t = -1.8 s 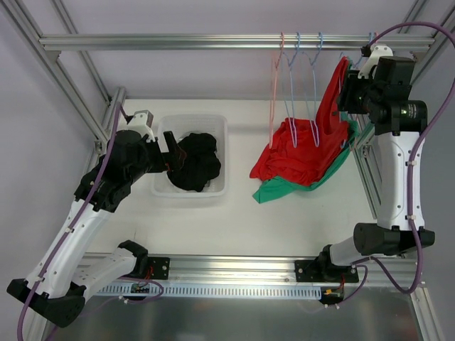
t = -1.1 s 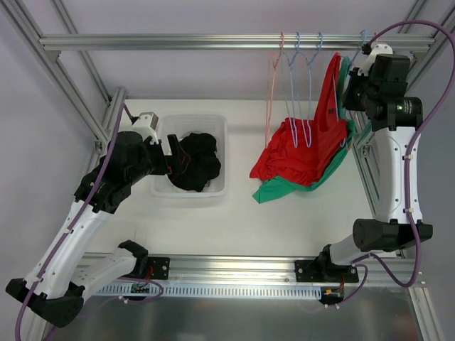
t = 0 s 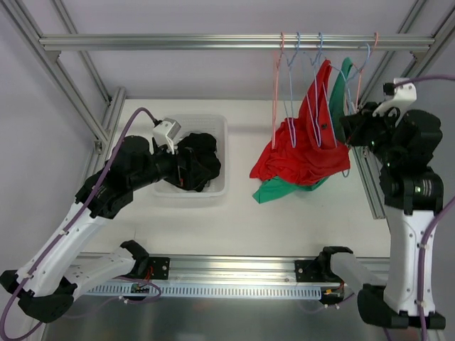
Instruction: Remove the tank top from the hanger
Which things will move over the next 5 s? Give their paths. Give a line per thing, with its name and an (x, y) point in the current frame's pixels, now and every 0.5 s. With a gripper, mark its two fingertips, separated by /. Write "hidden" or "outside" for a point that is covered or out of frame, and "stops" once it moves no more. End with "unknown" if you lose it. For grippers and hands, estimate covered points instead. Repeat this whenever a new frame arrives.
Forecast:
red tank top: (304, 143) (316, 174) (318, 211) (315, 206) (298, 199) (292, 204) (297, 206) stops
blue wire hanger: (346, 110) (371, 172) (371, 217) (352, 210) (315, 191) (305, 188) (312, 194) (307, 190) (308, 188) (303, 182) (310, 181)
blue wire hanger: (314, 91) (307, 91) (305, 91) (309, 91) (304, 91) (308, 91) (308, 91) (305, 91) (309, 91) (304, 91) (305, 91)
robot's left gripper: (188, 162)/(210, 171) (246, 155)/(258, 183) (302, 107)/(313, 146) (306, 125)/(307, 127) (244, 130)/(245, 131) (231, 148)/(232, 149) (242, 164)/(245, 167) (239, 164)/(256, 184) (240, 163)/(258, 183) (226, 152)/(248, 170) (229, 149)/(253, 165)
robot's right gripper: (343, 117)/(343, 117) (368, 186)/(368, 186) (376, 251)/(376, 251) (359, 242)/(359, 242) (332, 208)/(332, 208) (319, 201)/(319, 201) (322, 194)/(322, 194) (322, 190)/(322, 189) (325, 187)/(325, 187) (325, 181)/(325, 181) (326, 182)/(326, 182)

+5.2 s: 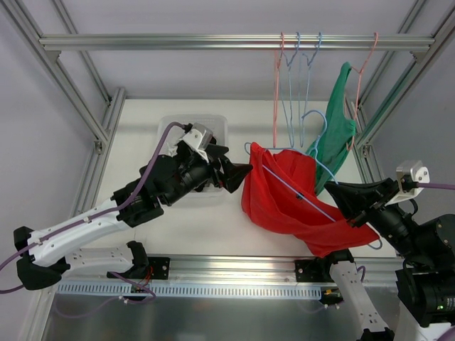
red tank top: (297, 202) (298, 202) (299, 202) (294, 199) (290, 197) (289, 199) (299, 201) (301, 207) (286, 213) stops
blue wire hanger: (313, 181) (314, 180) (315, 181) (311, 187) (309, 192) (325, 178) (354, 97) (361, 87) (374, 85) (325, 127) (262, 107)
robot's left gripper: (229, 148)/(252, 165) (256, 153)/(265, 160) (252, 149)/(264, 157) (258, 153)/(259, 153) (227, 136)/(228, 136) (242, 152)/(242, 152) (271, 220)/(271, 220) (266, 239)/(267, 240) (237, 234)/(237, 234) (219, 193)/(244, 207) (211, 186)/(236, 203)
robot's right gripper: (328, 181)/(328, 181) (328, 181)/(329, 181) (328, 183)/(328, 183) (327, 186)/(327, 186) (322, 200)/(323, 200) (346, 198)/(346, 198) (371, 121)/(371, 121) (375, 118)/(375, 118) (395, 117)/(395, 117) (347, 140)/(347, 140) (271, 102)/(271, 102)

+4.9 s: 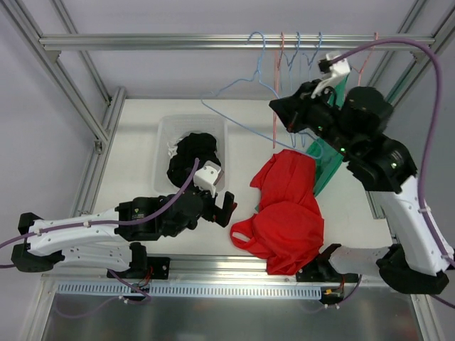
red tank top: (284, 214) (284, 214) (284, 214) (284, 214) (284, 214) (284, 214) (284, 214) (286, 212) (271, 215) (258, 203) (254, 209)
blue wire hanger: (262, 108) (268, 96) (265, 88) (284, 90) (301, 91) (300, 91) (303, 91) (297, 91) stops
pink wire hanger: (277, 91) (272, 91) (276, 91) (289, 91) (304, 91) (306, 91) (308, 91) (303, 91) (305, 91) (307, 91) (303, 91)
blue wire hanger: (290, 91) (291, 91) (290, 91) (298, 91) (308, 91) (309, 91) (313, 91) (308, 91) (309, 91) (311, 91) (308, 91)
blue wire hanger: (306, 91) (308, 91) (305, 91) (308, 91) (311, 91) (311, 91) (316, 91) (310, 91) (311, 91) (314, 91) (310, 91)
green tank top: (318, 151) (318, 151) (318, 151) (318, 151) (318, 151) (318, 151) (318, 151) (318, 151) (316, 153) (309, 155) (306, 153)
robot's left gripper: (211, 187)/(236, 203) (210, 186)/(235, 202) (214, 189)/(239, 205) (216, 189)/(241, 205) (227, 195)/(251, 211) (264, 209)/(282, 229) (277, 207)/(293, 228) (276, 196)/(291, 216) (273, 216)/(274, 217) (256, 184)/(257, 185) (256, 193)/(258, 195)
robot's right gripper: (273, 101)/(273, 101) (268, 83)/(268, 83) (262, 81)/(262, 81) (292, 91)/(292, 91) (280, 93)/(307, 97) (321, 140)/(353, 141) (324, 182)/(354, 171) (324, 187)/(353, 175) (330, 194)/(358, 180) stops

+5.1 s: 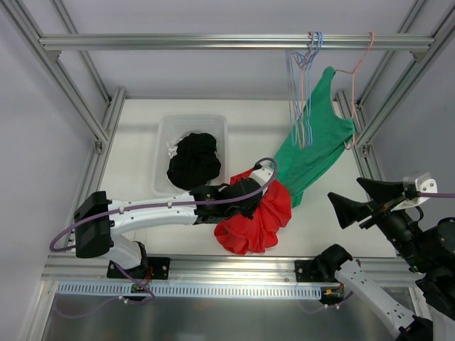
red tank top: (254, 212) (255, 215) (255, 215) (241, 186) (206, 142) (181, 119) (189, 125) (191, 122) (188, 143) (188, 157) (181, 162)
green tank top: (306, 152) (304, 153) (304, 153) (299, 160) (297, 162) stops
white plastic basket: (191, 156) (191, 156) (191, 156) (191, 156) (191, 156) (191, 156) (191, 156) (191, 156) (190, 157) (187, 161) (181, 167)
black garment: (194, 163) (194, 163) (194, 163) (194, 163) (194, 163) (194, 163) (194, 163) (194, 163) (194, 164) (191, 168) (186, 175)
robot's left gripper: (256, 202)/(258, 204) (253, 208)/(259, 213) (255, 209)/(256, 210) (240, 164)/(240, 165) (189, 73)/(190, 73) (176, 88)/(177, 88) (182, 91)/(183, 91) (181, 79)/(182, 79) (188, 124)/(188, 124) (197, 149)/(198, 149) (167, 136)/(192, 129)
robot's right gripper: (330, 192)/(358, 178) (330, 192)/(358, 178) (330, 192)/(358, 178) (329, 190)/(357, 177) (323, 181)/(351, 169) (319, 176)/(347, 163) (315, 174)/(343, 161) (314, 175)/(341, 161) (306, 177)/(333, 164) (309, 184)/(335, 171) (318, 183)/(347, 174)

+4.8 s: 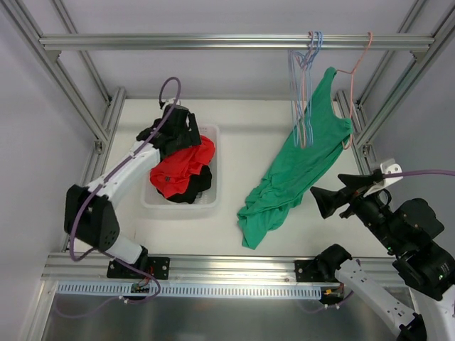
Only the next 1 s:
robot's left gripper: (176, 144)/(197, 139) (145, 140)/(173, 133) (105, 183)/(135, 175)
robot's right gripper: (312, 186)/(339, 175) (331, 179)/(363, 175) (350, 193)/(385, 191)

